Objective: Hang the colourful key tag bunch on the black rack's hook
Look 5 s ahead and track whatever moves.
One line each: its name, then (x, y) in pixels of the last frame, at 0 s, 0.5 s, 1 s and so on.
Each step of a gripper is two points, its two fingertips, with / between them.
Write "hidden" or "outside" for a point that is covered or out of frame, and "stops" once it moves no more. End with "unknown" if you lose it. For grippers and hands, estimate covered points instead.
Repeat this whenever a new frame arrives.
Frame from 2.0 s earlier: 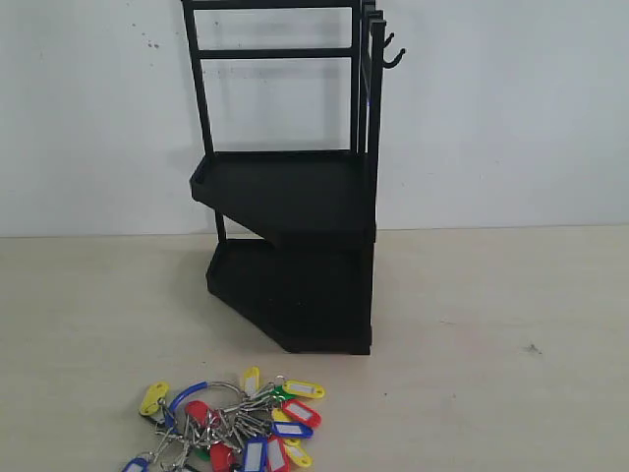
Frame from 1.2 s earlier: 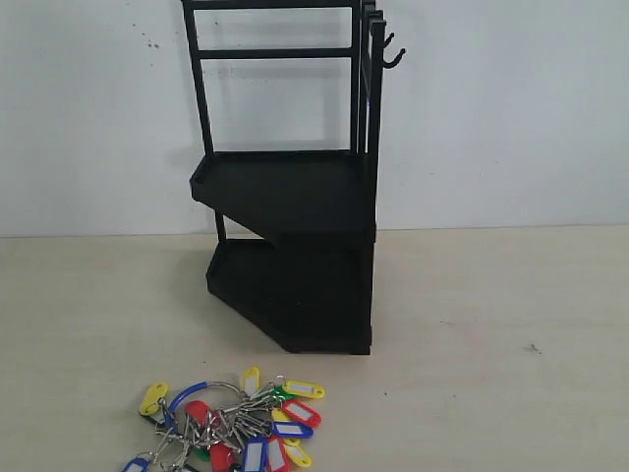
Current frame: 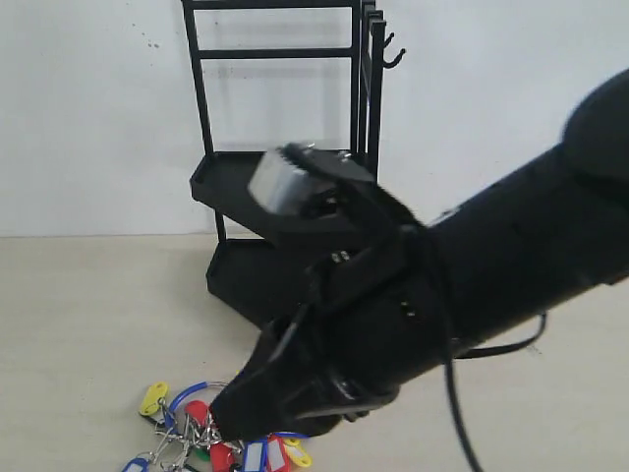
colourful key tag bunch: (228, 425) (228, 425) (228, 425) (228, 425) (228, 425) (228, 425) (227, 427) (224, 433) (213, 448) (203, 459) (204, 460)
robot's right gripper: (218, 424)/(244, 406) (185, 383)/(215, 369) (188, 393)/(223, 367) (190, 391)/(222, 366) (199, 397)/(228, 370) (210, 400)/(232, 377) (226, 393)/(227, 392) (222, 362)/(223, 361) (205, 408)/(205, 408) (185, 421)/(185, 421) (160, 423)/(161, 423)

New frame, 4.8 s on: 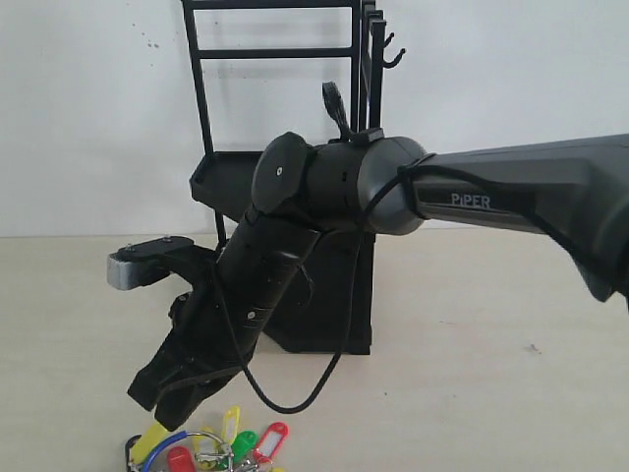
colourful key tag bunch: (204, 460) (204, 460) (204, 460) (202, 460) (199, 459) (178, 459) (173, 440) (192, 391) (214, 339) (271, 308) (334, 308)
robot's right gripper: (161, 423)/(161, 423) (157, 424)/(171, 411) (177, 439)/(198, 404) outside/(163, 429) (155, 463)/(163, 420) (162, 445)/(163, 439) (171, 431)/(173, 426) (185, 328)/(187, 324) (202, 236)/(205, 231) (271, 221)/(275, 216) (352, 186)/(356, 180)

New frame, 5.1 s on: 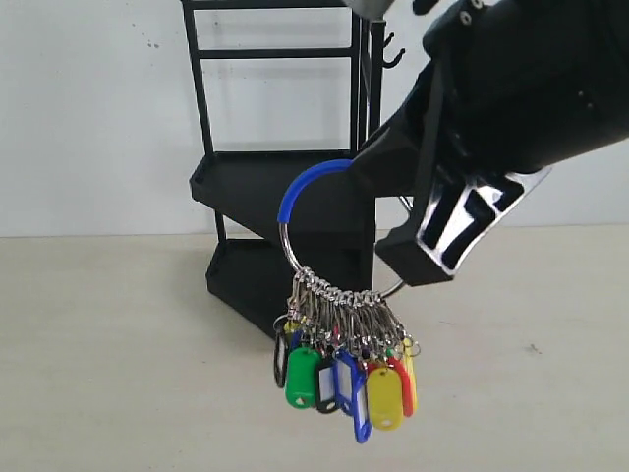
colourful key tag bunch: (346, 309) (411, 278) (551, 166) (535, 146) (491, 141) (468, 111) (417, 124) (403, 125) (402, 128) (400, 134) (396, 141)
robot's right gripper: (358, 177)/(362, 171) (423, 154)/(426, 148) (609, 50)/(614, 44) (560, 28)/(566, 22) (506, 43)/(511, 39) (484, 18)/(490, 15) (436, 40)/(440, 37) (426, 40)/(430, 37) (420, 44)/(425, 41) (419, 47)/(424, 44) (405, 59)/(410, 57)

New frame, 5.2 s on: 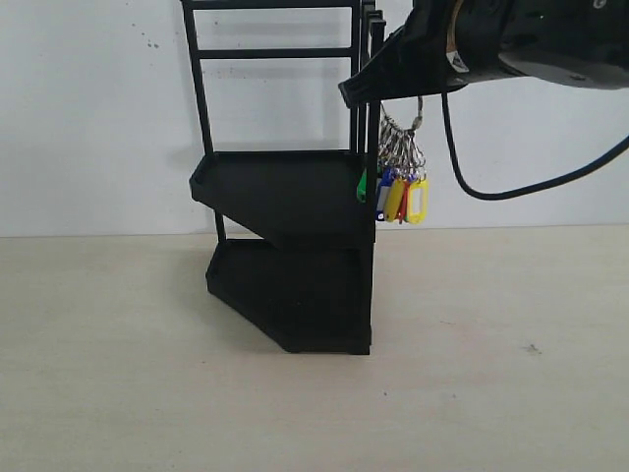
colourful key tag bunch: (395, 144) (371, 153) stops
robot's right gripper: (398, 63)/(403, 61) (366, 80)/(412, 57) (376, 64)/(428, 41) (408, 32)/(465, 8) (461, 25)/(494, 12) (595, 34)/(596, 34) outside outside outside outside outside

